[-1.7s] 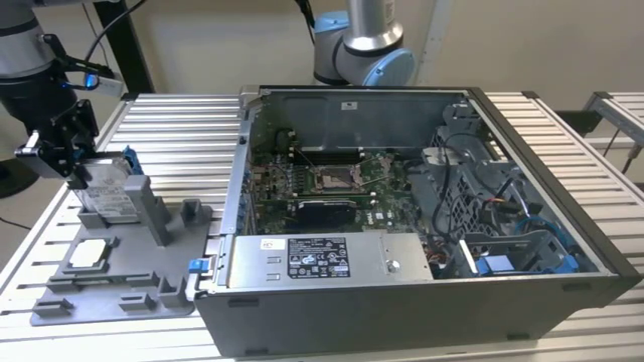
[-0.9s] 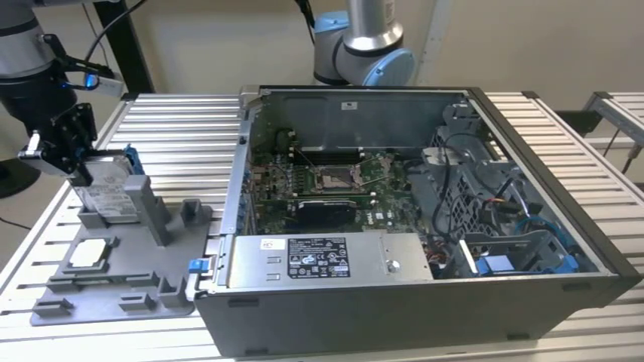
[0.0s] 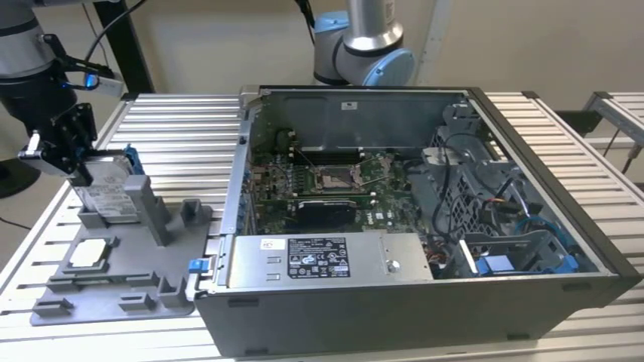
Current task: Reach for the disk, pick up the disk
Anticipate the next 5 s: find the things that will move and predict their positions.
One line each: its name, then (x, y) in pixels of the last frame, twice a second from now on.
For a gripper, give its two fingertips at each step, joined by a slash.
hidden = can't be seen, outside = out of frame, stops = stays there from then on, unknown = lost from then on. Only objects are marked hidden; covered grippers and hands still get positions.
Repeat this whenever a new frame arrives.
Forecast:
hard disk in blue caddy: (110, 188) (110, 188) (110, 188) (109, 187) (108, 184) (106, 182) (105, 179) (104, 176) (102, 173) (100, 169) (98, 166)
black robot gripper: (82, 185)/(89, 177) (82, 185)/(89, 177) (82, 185)/(88, 177) (82, 184)/(88, 176) (80, 182)/(86, 174) (78, 180)/(84, 171) (76, 177)/(82, 169) (73, 174)/(80, 166) (71, 170)/(78, 162) (68, 166)/(75, 158) (66, 163)/(73, 155)

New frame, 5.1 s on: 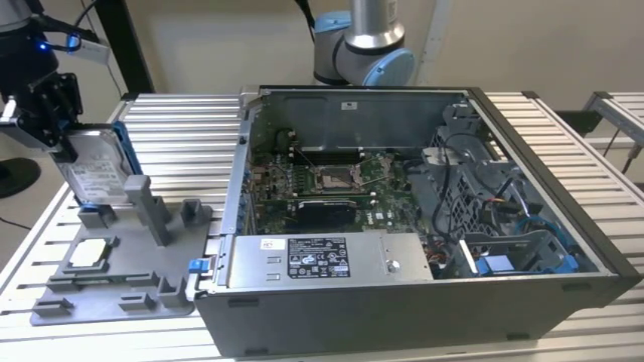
hard disk in blue caddy: (98, 165) (96, 162) (94, 158) (92, 155) (90, 151) (88, 148) (86, 144) (84, 140) (82, 135) (79, 130) (77, 126)
black robot gripper: (65, 162)/(72, 154) (63, 158)/(70, 151) (61, 155)/(68, 147) (59, 151)/(66, 144) (56, 147)/(63, 140) (53, 143)/(61, 136) (51, 139)/(58, 132) (48, 135)/(56, 128) (45, 130)/(53, 123) (42, 125)/(50, 118) (39, 120)/(47, 113)

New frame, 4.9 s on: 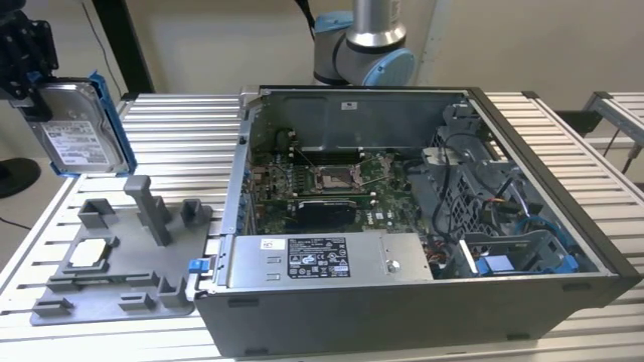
hard disk in blue caddy: (77, 127) (75, 122) (72, 117) (70, 112) (68, 108) (65, 105) (64, 101) (62, 97) (60, 93) (58, 90) (57, 87)
black robot gripper: (39, 121)/(47, 114) (36, 115)/(44, 109) (33, 110)/(41, 104) (29, 105)/(38, 99) (26, 100)/(35, 94) (23, 97)/(32, 90) (21, 93)/(30, 87) (18, 89)/(27, 83) (16, 84)/(25, 79) (13, 80)/(23, 75) (11, 77)/(22, 72)

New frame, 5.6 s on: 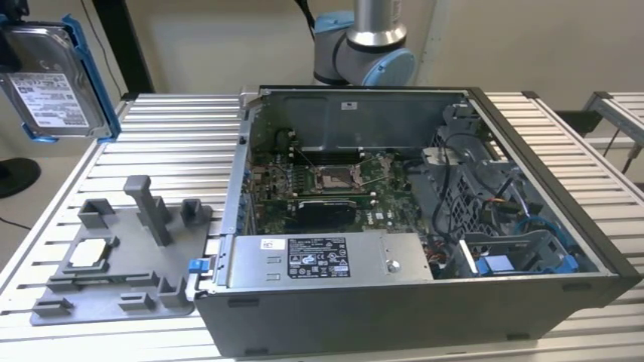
hard disk in blue caddy: (54, 81) (53, 78) (51, 74) (49, 70) (47, 66) (44, 61) (43, 58) (42, 57) (44, 57) (46, 57) (51, 57)
black robot gripper: (8, 71)/(18, 66) (6, 68)/(16, 63) (4, 63)/(14, 58) (3, 59)/(13, 54) (1, 54)/(10, 49) (0, 48)/(7, 43) (0, 45)/(6, 41) (0, 44)/(5, 40) (0, 44)/(6, 40) (1, 44)/(9, 40) (4, 44)/(14, 40)

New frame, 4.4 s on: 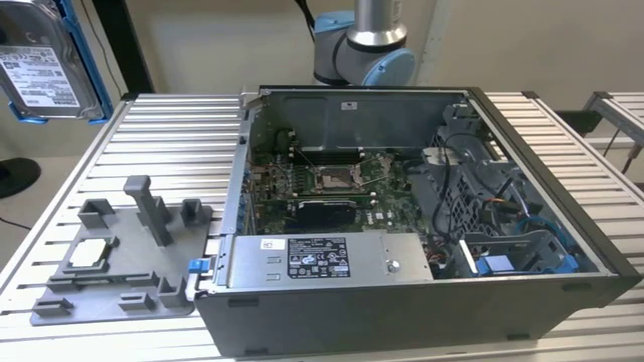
hard disk in blue caddy: (45, 57) (50, 57) (55, 57) (58, 57) (62, 57) (65, 57) (69, 57) (74, 57) (79, 57) (84, 57) (90, 57)
black robot gripper: (0, 44)/(8, 40) (3, 44)/(13, 40) (6, 44)/(17, 40) (10, 44)/(21, 40) (13, 44)/(24, 40) (17, 44)/(27, 40) (21, 44)/(31, 40) (27, 44)/(37, 40) (32, 44)/(42, 40) (37, 44)/(47, 40) (44, 44)/(54, 40)

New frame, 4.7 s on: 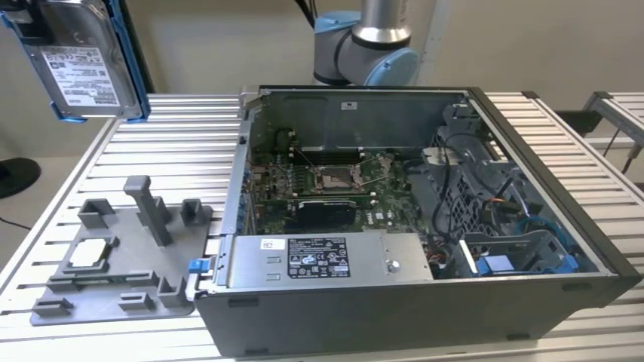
hard disk in blue caddy: (86, 57) (93, 57) (100, 57) (107, 57) (112, 57) (115, 57) (117, 57) (120, 57) (125, 57) (136, 57) (148, 57)
black robot gripper: (39, 44)/(49, 40) (47, 44)/(57, 40) (55, 44)/(65, 40) (64, 44)/(73, 40) (70, 44)/(79, 40) (73, 44)/(81, 40) (76, 44)/(84, 40) (79, 44)/(87, 40) (85, 44)/(93, 40) (97, 44)/(105, 40) (110, 44)/(117, 40)

